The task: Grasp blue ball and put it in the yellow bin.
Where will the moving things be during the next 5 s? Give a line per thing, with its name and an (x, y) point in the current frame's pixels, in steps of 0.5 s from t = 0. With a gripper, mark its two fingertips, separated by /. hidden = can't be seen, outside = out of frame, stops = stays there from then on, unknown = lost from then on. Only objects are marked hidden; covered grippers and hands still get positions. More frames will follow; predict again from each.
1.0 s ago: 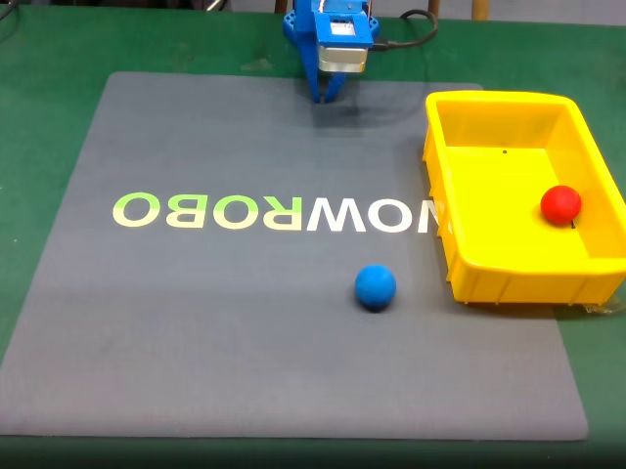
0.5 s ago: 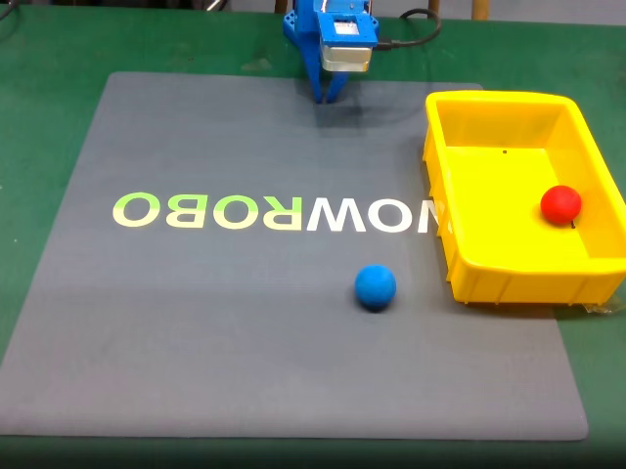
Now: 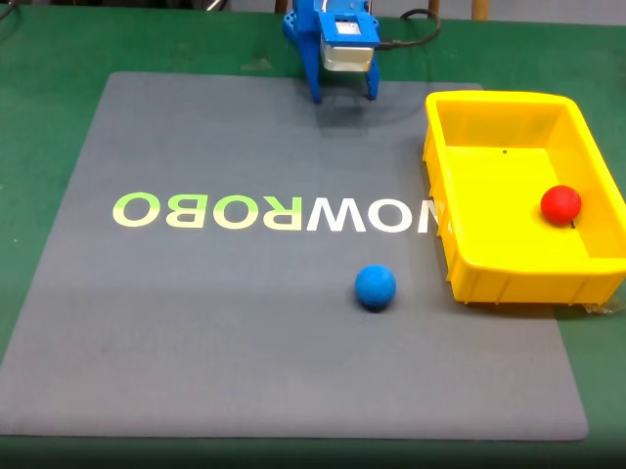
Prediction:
blue ball: (375, 286) (375, 286) (375, 286) (375, 286) (375, 286) (375, 286) (371, 287) (413, 224) (492, 118) (554, 46) (549, 110)
blue robot gripper: (318, 102)/(373, 98) (298, 96)/(368, 98) (294, 165)/(369, 165) (331, 228)/(407, 224) (337, 268)/(412, 263) (344, 290)/(411, 286) (348, 302)/(397, 299) (395, 242)/(428, 240) (472, 141)/(508, 136) (536, 60)/(576, 52) (544, 64)/(598, 46)

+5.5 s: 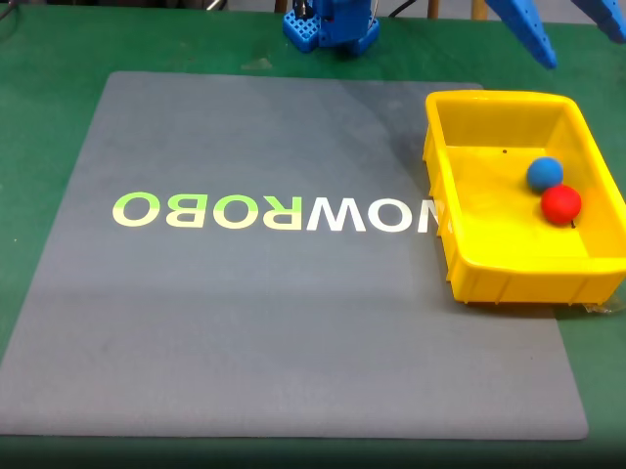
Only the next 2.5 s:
blue robot gripper: (553, 67)/(621, 41) outside (322, 55)/(332, 54) (315, 105)/(324, 104) stops

